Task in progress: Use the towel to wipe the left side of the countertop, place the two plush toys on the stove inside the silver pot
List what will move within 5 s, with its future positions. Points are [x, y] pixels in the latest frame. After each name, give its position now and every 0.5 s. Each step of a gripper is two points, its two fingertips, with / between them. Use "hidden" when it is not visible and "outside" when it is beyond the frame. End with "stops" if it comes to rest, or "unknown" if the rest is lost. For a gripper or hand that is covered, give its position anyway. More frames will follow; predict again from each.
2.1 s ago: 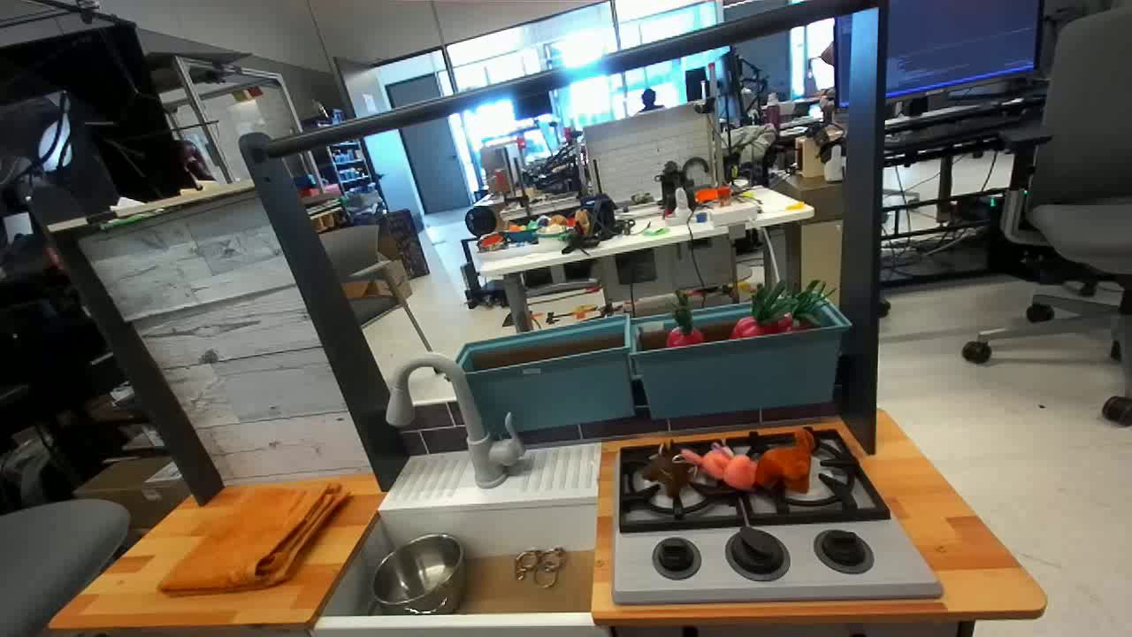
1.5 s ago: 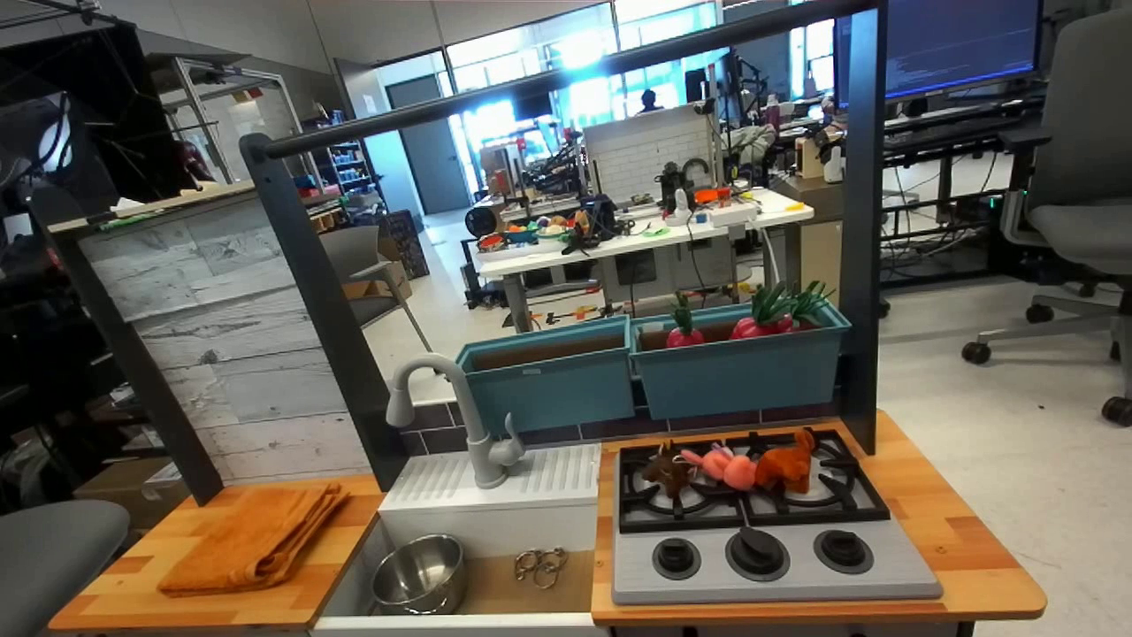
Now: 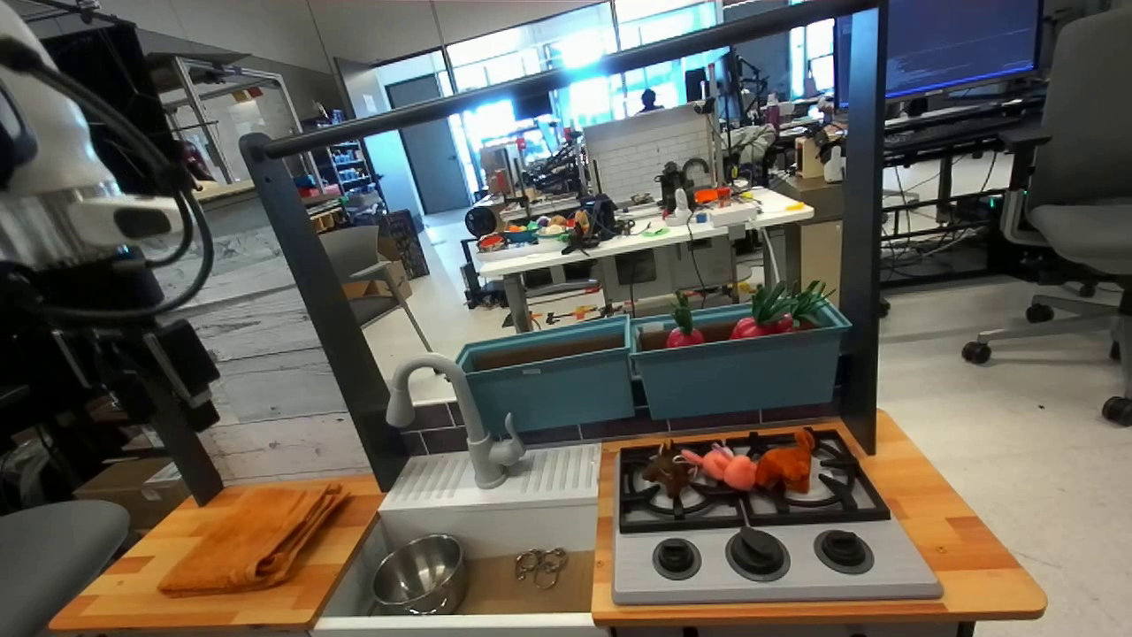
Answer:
orange folded towel: [257, 536] [257, 536] [257, 536] [255, 537] [261, 540] [236, 543] [220, 540] [234, 530] [247, 521] [237, 533] [217, 553]
gripper: [209, 424]/[151, 418] [252, 499]/[207, 491] [267, 498]/[227, 483] [278, 536]/[251, 517] [275, 546]/[250, 530] [286, 571]/[260, 553] [200, 575]/[167, 556] [283, 544]/[263, 515] [313, 540]/[294, 511] [169, 600]/[134, 577] [227, 595]/[203, 568]

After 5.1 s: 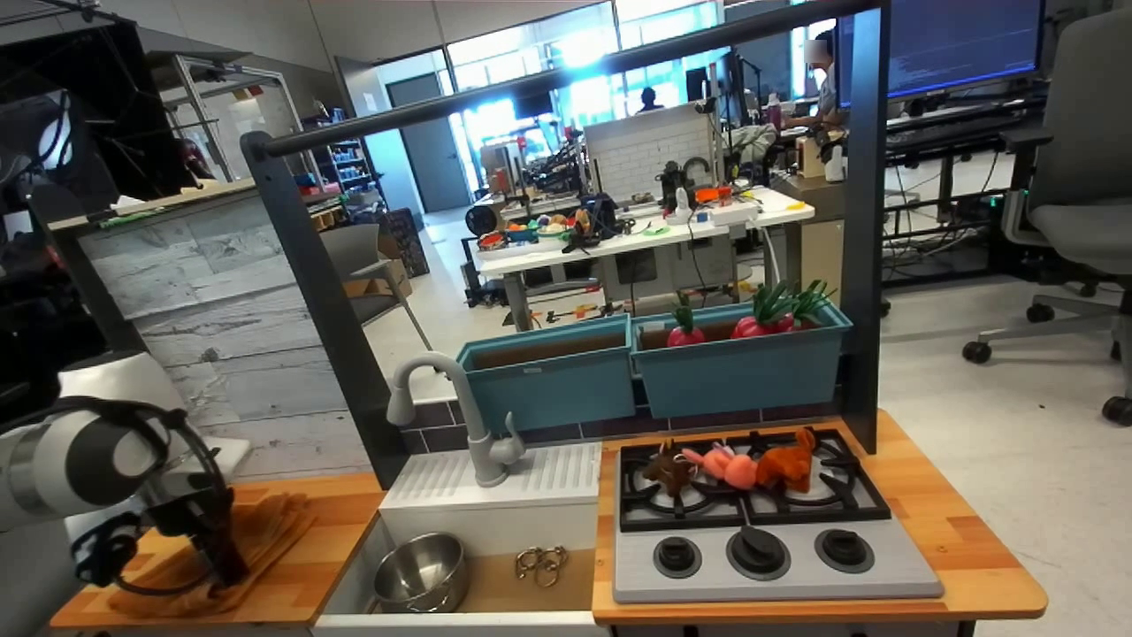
orange folded towel: [214, 556] [290, 551] [250, 547] [202, 544] [169, 556] [139, 572] [136, 579] [213, 563] [258, 559] [184, 566] [183, 548]
gripper: [245, 592]/[223, 564] [319, 584]/[305, 550] [200, 616]/[177, 589] [188, 590]/[166, 566] [321, 554]/[310, 523] [241, 582]/[220, 558] [156, 613]/[131, 594] [249, 591]/[237, 565] [291, 589]/[285, 560] [212, 592]/[200, 569] [200, 561]/[181, 545]

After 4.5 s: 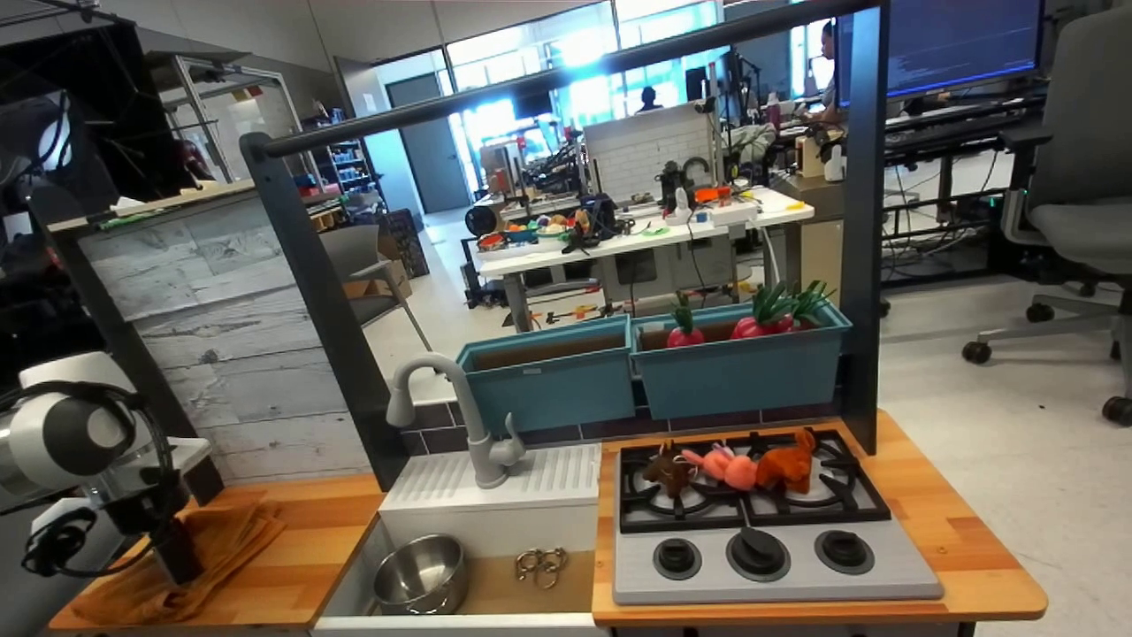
orange folded towel: [179, 566] [183, 547] stops
gripper: [206, 593]/[193, 569] [200, 555]/[181, 540] [176, 458]/[151, 445] [169, 461]/[143, 447] [230, 451]/[204, 442] [313, 407]/[291, 389] [310, 413]/[289, 397] [370, 367]/[350, 357] [559, 425]/[539, 387] [591, 455]/[574, 407] [662, 420]/[609, 396]

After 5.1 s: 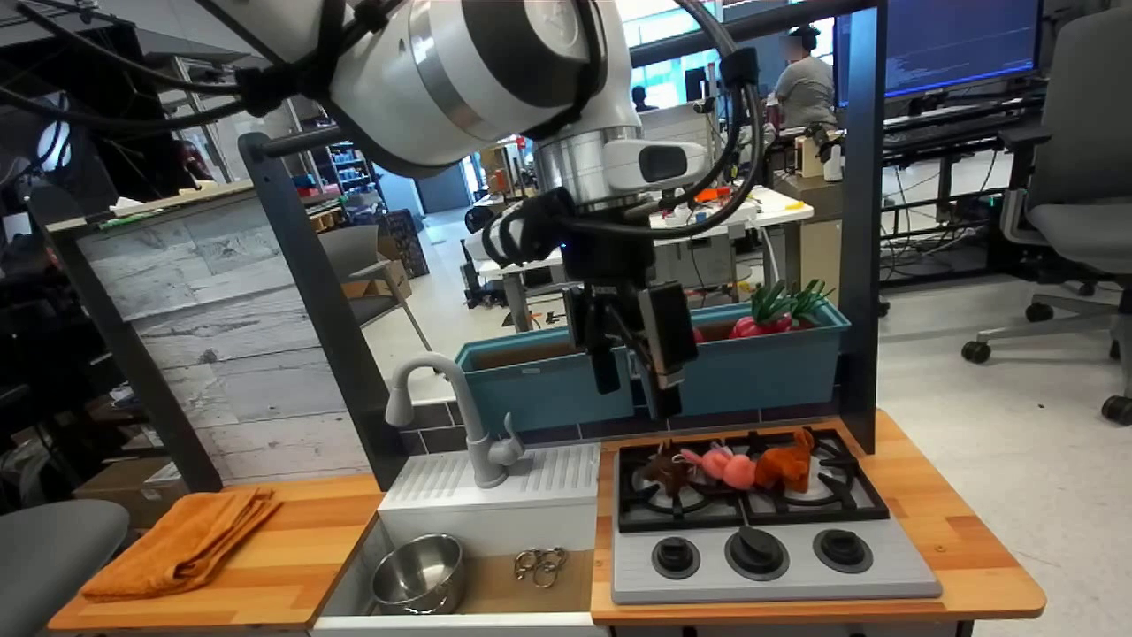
dark brown plush toy: [667, 471] [667, 471] [667, 471] [667, 471] [667, 471] [665, 471] [660, 469] [652, 464] [602, 449] [492, 447] [436, 464]
pink plush bunny: [723, 465] [723, 465] [723, 465] [723, 465] [723, 465] [723, 465] [723, 465] [713, 465] [651, 464] [525, 472] [461, 496]
gripper: [673, 414]/[616, 393] [669, 431]/[614, 406] [659, 420]/[608, 396] [680, 460]/[632, 434] [695, 459]/[646, 433] [688, 483]/[645, 451] [679, 483]/[655, 464] [665, 473]/[655, 468] [606, 456]/[595, 453] [498, 458]/[488, 456] [436, 479]/[424, 477]

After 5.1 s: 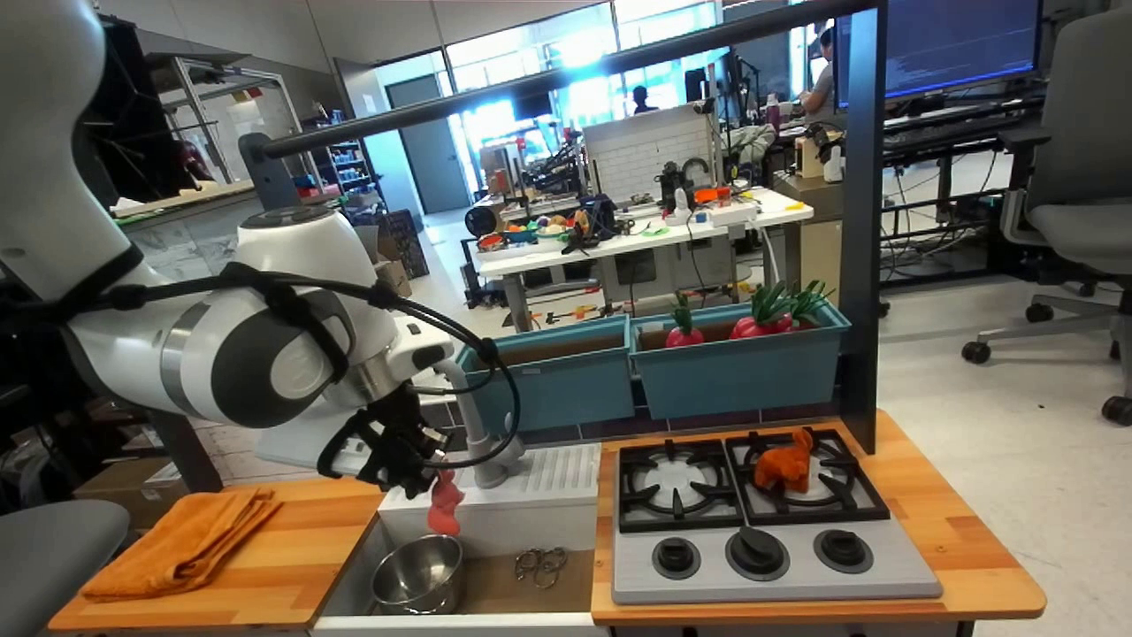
dark brown plush toy: [421, 469] [426, 502] [432, 535] [437, 566] stops
pink plush bunny: [444, 503] [432, 525] [420, 548] [409, 570] stops
gripper: [428, 486]/[416, 485] [393, 509]/[381, 508] [410, 504]/[371, 503] [414, 503]/[371, 501] [525, 473]/[467, 471] [662, 414]/[598, 407] [673, 413]/[610, 404] [761, 431]/[695, 407] [801, 458]/[746, 416] [807, 476]/[759, 430] [820, 482]/[777, 442]

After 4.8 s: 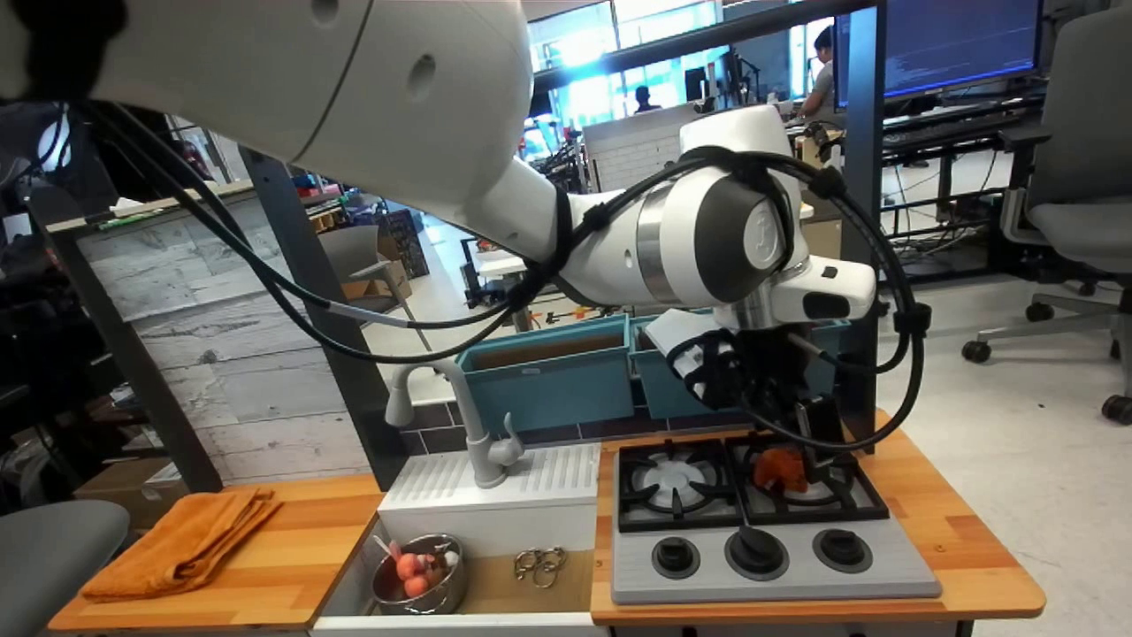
orange plush animal: [785, 464] [781, 462] [774, 456] [727, 418] [630, 390] [466, 449] [292, 548] [322, 576] [391, 518] [424, 486] [405, 495]
gripper: [821, 478]/[770, 432] [798, 478]/[774, 453] [756, 449]/[753, 445] [722, 424]/[720, 421] [630, 387]/[627, 384] [461, 403]/[458, 401] [279, 545]/[276, 543] [299, 603]/[296, 604] [400, 478]/[398, 478] [423, 493]/[420, 493] [398, 496]/[396, 496]

